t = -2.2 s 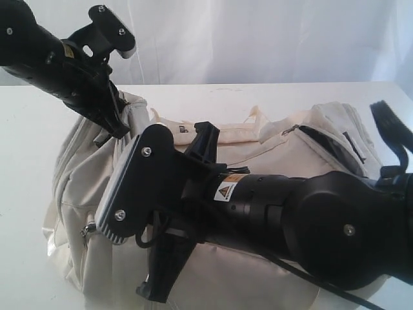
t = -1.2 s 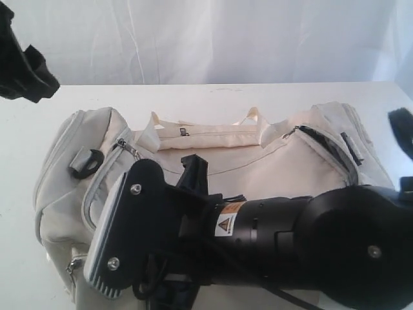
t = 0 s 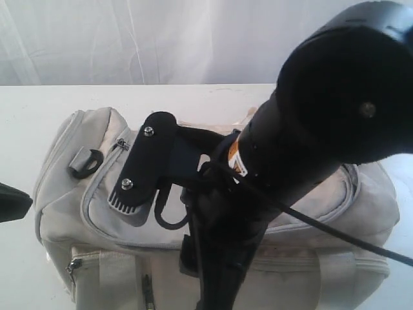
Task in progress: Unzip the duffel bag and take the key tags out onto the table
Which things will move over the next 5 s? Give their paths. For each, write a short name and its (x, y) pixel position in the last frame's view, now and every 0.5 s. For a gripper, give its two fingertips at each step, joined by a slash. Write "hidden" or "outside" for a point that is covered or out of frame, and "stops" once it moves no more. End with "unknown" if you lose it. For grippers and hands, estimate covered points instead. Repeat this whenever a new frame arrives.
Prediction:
beige duffel bag: (216, 212) (216, 205) (216, 198) (217, 191) (219, 190) (218, 193) (218, 187) (218, 201) (218, 196) (218, 199) (218, 201)
robot's left gripper: (25, 202)/(27, 204) (27, 202)/(29, 204) (31, 201)/(33, 203) (31, 202)/(33, 203) stops
robot's right gripper: (188, 275)/(199, 220) (203, 203)/(203, 201) (201, 73)/(201, 71) (210, 52)/(211, 51) (220, 47)/(224, 46) (210, 25)/(242, 14) (212, 31)/(246, 18) (236, 91)/(268, 86) (237, 54)/(269, 56) (260, 73)/(295, 69) (270, 10)/(281, 9)

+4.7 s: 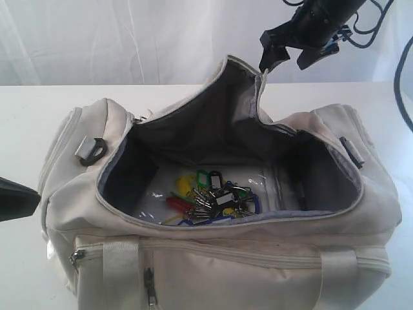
robot's left gripper: (33, 200)/(36, 201) (33, 200)/(35, 202) (33, 201)/(35, 203) (35, 201)/(37, 203) (36, 197)/(38, 199) (74, 147)/(77, 148) (194, 143)/(195, 144) (204, 127)/(205, 129) (166, 94)/(168, 96) (141, 58)/(144, 59) (84, 16)/(87, 17)
robot's right gripper: (261, 72)/(296, 68) (242, 31)/(243, 31) (200, 152)/(201, 152) (283, 126)/(283, 126) (296, 89)/(296, 89) (345, 102)/(345, 102) (359, 125)/(359, 125) (358, 125)/(358, 124) (358, 125)/(358, 125) (358, 124)/(359, 124) (349, 129)/(350, 129)

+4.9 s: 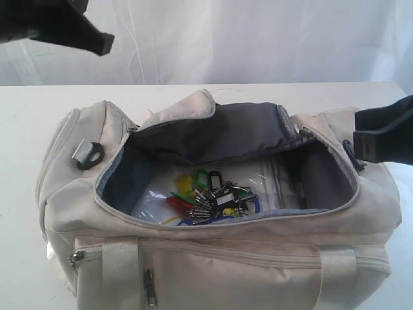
ring of colourful key tags: (212, 201) (212, 201) (212, 201) (212, 201) (211, 201) (208, 203) (205, 205) (210, 205) (230, 178) (251, 164) (287, 146)
robot's left gripper: (75, 2)/(78, 3) (50, 91)/(52, 91) (20, 203)/(23, 204) (30, 208)/(32, 209) (31, 203)/(33, 205) stops
robot's right gripper: (357, 122)/(357, 122) (344, 141)/(344, 141) (235, 148)/(235, 148) (203, 196)/(244, 181) (204, 204)/(242, 192) (191, 197)/(223, 185) (187, 206)/(218, 192) (204, 195)/(211, 191) (216, 142)/(224, 137) (230, 118)/(238, 113) (267, 87)/(276, 81)

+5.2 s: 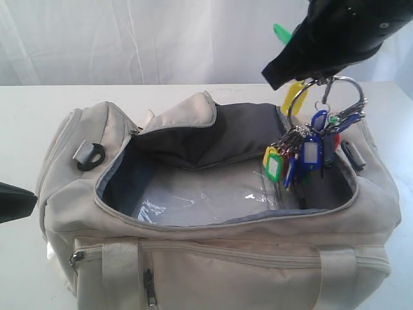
beige duffel bag: (216, 208) (216, 208) (216, 208) (216, 208) (209, 209) (193, 210) (181, 210) stops
ring of colourful key tags: (312, 135) (408, 132) (408, 165) (406, 235) (393, 268) (365, 257) (336, 235) (332, 225) (343, 228) (358, 260) (354, 251)
robot's right gripper: (294, 73)/(303, 66) outside outside outside (374, 216)/(382, 211) (294, 200)/(301, 197) (244, 189)/(250, 186) (277, 172)/(284, 168) (333, 176)/(341, 173) (324, 189)/(331, 188) (314, 175)/(331, 173)

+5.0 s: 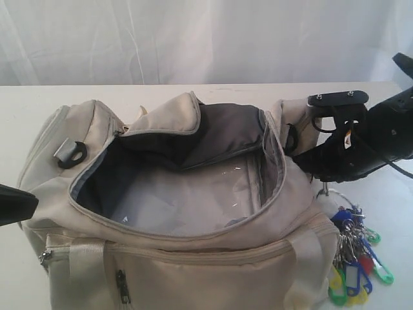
robot's left gripper: (32, 204)/(34, 205) (32, 204)/(34, 205) (32, 197)/(34, 199) (34, 195)/(36, 197) (34, 195)/(36, 196) (3, 230)/(5, 232) outside outside outside outside outside
robot's right gripper: (314, 175)/(331, 173) (336, 152)/(376, 148) (388, 139)/(388, 139) stops

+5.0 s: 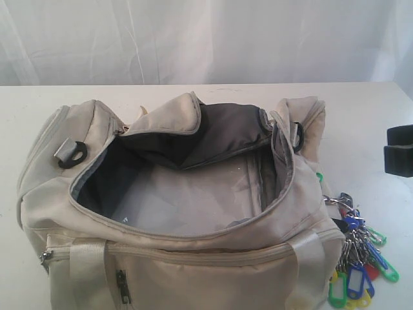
robot's right gripper: (390, 140)/(390, 140) (390, 140)/(390, 140) (390, 140)/(390, 140) (395, 136)/(395, 136) outside outside outside outside outside outside outside

